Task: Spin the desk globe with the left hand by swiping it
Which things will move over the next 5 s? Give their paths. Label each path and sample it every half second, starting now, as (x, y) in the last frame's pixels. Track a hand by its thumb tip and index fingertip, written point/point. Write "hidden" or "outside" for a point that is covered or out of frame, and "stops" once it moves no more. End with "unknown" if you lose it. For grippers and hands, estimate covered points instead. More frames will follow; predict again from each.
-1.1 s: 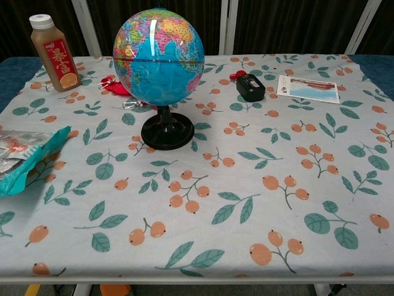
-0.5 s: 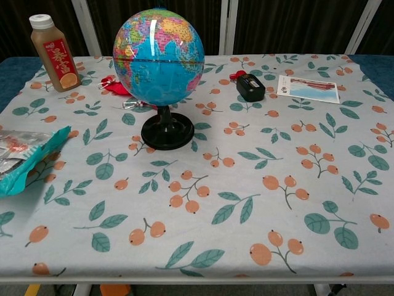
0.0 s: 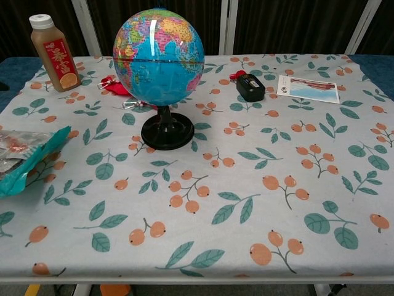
left robot hand: (8, 88)/(43, 0) (98, 105)/(149, 3) (108, 114)/(164, 16) (85, 115)/(137, 19) (49, 106)/(91, 13) (75, 98)/(121, 2) (106, 108)/(159, 9) (80, 114)/(129, 21) (36, 103)/(77, 14) (79, 102)/(128, 4) (110, 113)/(166, 13)

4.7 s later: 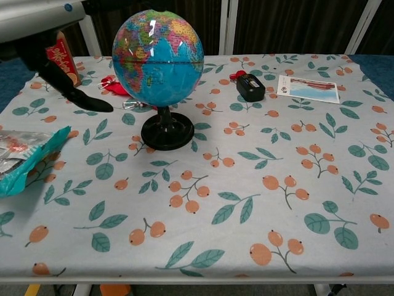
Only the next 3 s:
left robot hand: (112, 109)/(167, 7) (109, 115)/(165, 17) (93, 117)/(145, 22) (54, 106)/(98, 13) (58, 99)/(103, 4) (99, 110)/(151, 13) (74, 113)/(123, 20)

